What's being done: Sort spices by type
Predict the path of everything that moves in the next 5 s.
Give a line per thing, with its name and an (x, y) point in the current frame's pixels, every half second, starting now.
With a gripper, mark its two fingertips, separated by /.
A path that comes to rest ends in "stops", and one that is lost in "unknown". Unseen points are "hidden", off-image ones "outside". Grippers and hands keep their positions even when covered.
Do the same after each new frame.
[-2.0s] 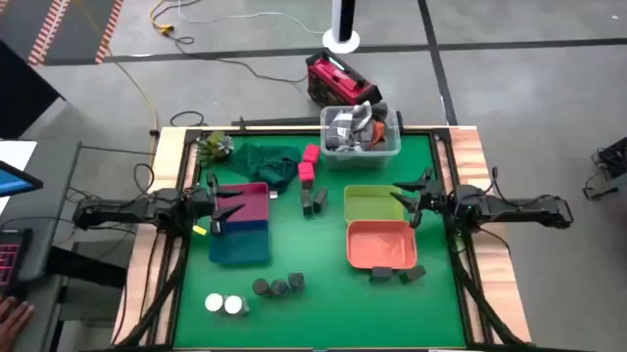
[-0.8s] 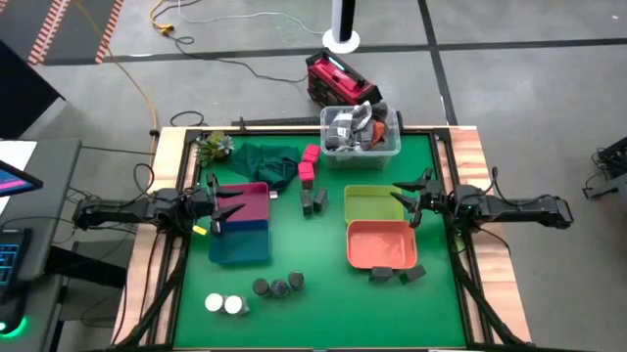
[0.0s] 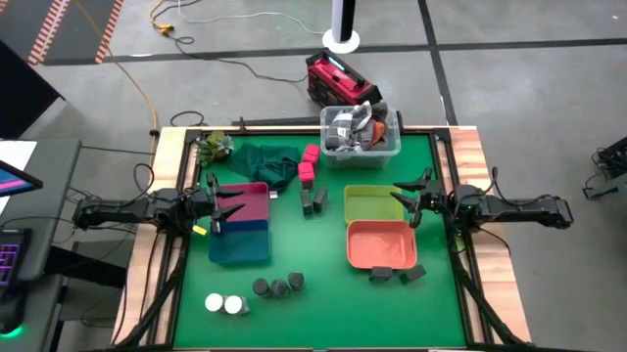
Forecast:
robot's left gripper: (245, 195)/(246, 206) (245, 195)/(246, 206) (245, 195)/(246, 204) (245, 200)/(245, 210) (243, 209)/(241, 218) (247, 200)/(248, 209) (257, 189)/(260, 202) (258, 197)/(259, 212) (248, 205)/(248, 219) (247, 211)/(246, 225) (247, 212)/(246, 227)
robot's right gripper: (390, 193)/(393, 183) (390, 193)/(393, 183) (390, 193)/(393, 183) (390, 191)/(393, 182) (389, 203)/(389, 196) (373, 219)/(375, 207) (380, 262)/(378, 241) (375, 281)/(376, 259) (379, 281)/(380, 260) (379, 282)/(381, 264) (378, 283)/(379, 272)

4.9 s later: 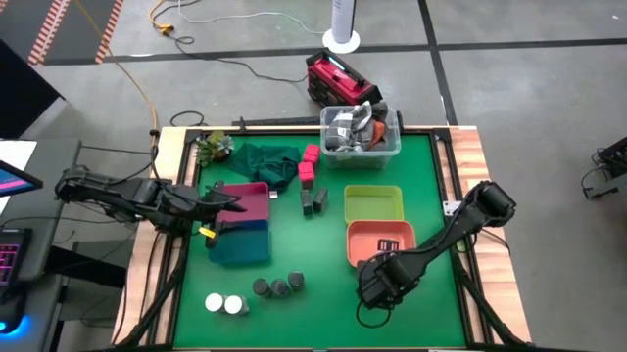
robot's left gripper: (247, 212)/(246, 227) (246, 213)/(246, 227) (246, 200)/(248, 213) (241, 187)/(247, 200) (245, 204)/(249, 219) (243, 219)/(244, 235) (244, 235)/(241, 251) (241, 241)/(237, 257) stops
robot's right gripper: (379, 281)/(379, 270) (374, 278)/(374, 265) (357, 197)/(362, 187) (356, 193)/(364, 186) (348, 197)/(358, 192) (354, 197)/(367, 191) (379, 249)/(392, 239) (418, 296)/(424, 279) (416, 287)/(422, 268) (420, 284)/(424, 262) (411, 290)/(414, 268)

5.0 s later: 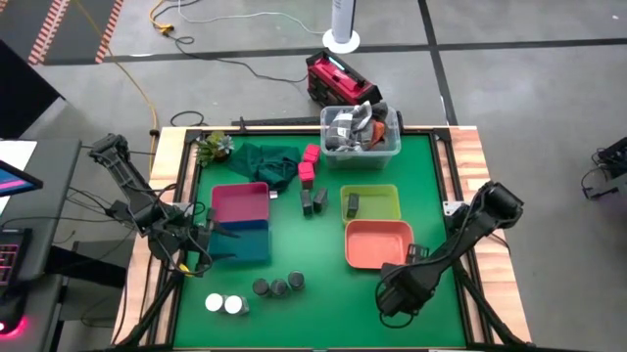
robot's right gripper: (411, 290)/(414, 268) (406, 302)/(412, 281) (386, 298)/(391, 289) (391, 289)/(396, 281) (408, 291)/(413, 274) (409, 299)/(410, 280) (410, 304)/(410, 285) (404, 297)/(407, 279) (393, 275)/(397, 255) (395, 290)/(399, 264) (396, 281)/(395, 255)

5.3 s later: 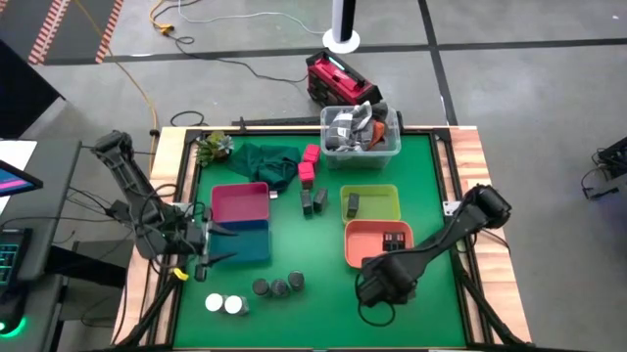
dark spice bottle: (403, 295) hidden hidden hidden hidden hidden hidden (369, 196) (368, 202) stops
robot's left gripper: (240, 237)/(239, 254) (246, 248)/(244, 264) stops
robot's right gripper: (394, 276)/(393, 251) (408, 286)/(406, 261) (411, 300)/(409, 276) (407, 303)/(403, 280) (406, 296)/(403, 283) (382, 281)/(381, 269) (366, 214)/(373, 204) (371, 193)/(379, 186) (366, 204)/(373, 197) stops

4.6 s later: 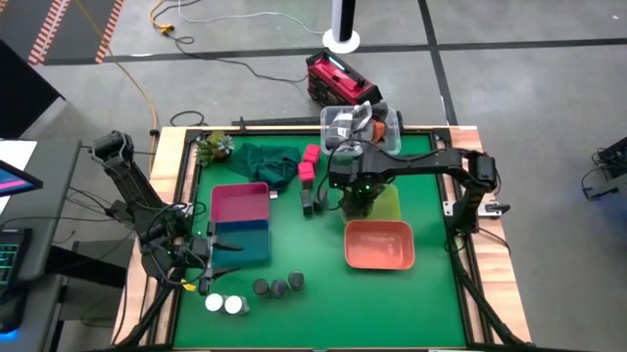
dark spice bottle: (319, 200) hidden hidden hidden hidden hidden (319, 200) (319, 200) (319, 199) (324, 191) (345, 177)
robot's right gripper: (361, 203)/(371, 195) (364, 204)/(374, 195) (356, 199)/(366, 190) (332, 214)/(332, 198) (329, 206)/(319, 184) (326, 202)/(316, 182) (324, 203)/(314, 184) (326, 206)/(316, 191) (325, 204)/(320, 195) (325, 188)/(322, 177) (343, 177)/(347, 168)

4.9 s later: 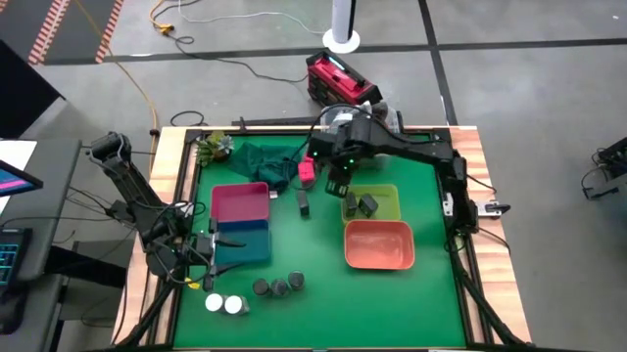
dark spice bottle: (341, 175) (361, 187) (381, 199) stops
robot's left gripper: (246, 248)/(245, 265) (246, 249)/(244, 266) (249, 241)/(249, 257) (250, 241)/(250, 257) (250, 242)/(250, 258) (250, 242)/(250, 258) (251, 238)/(252, 254) (247, 233)/(247, 249) (243, 226)/(243, 241) (239, 229)/(240, 243) (233, 222)/(235, 235)
robot's right gripper: (338, 177)/(341, 167) (379, 188)/(386, 181) (377, 200)/(385, 194) (374, 202)/(383, 196) (377, 201)/(388, 193) (361, 178)/(374, 169) (322, 186)/(332, 175) (304, 201)/(312, 189) (298, 219)/(304, 204) (294, 230)/(299, 215) (295, 241)/(299, 225)

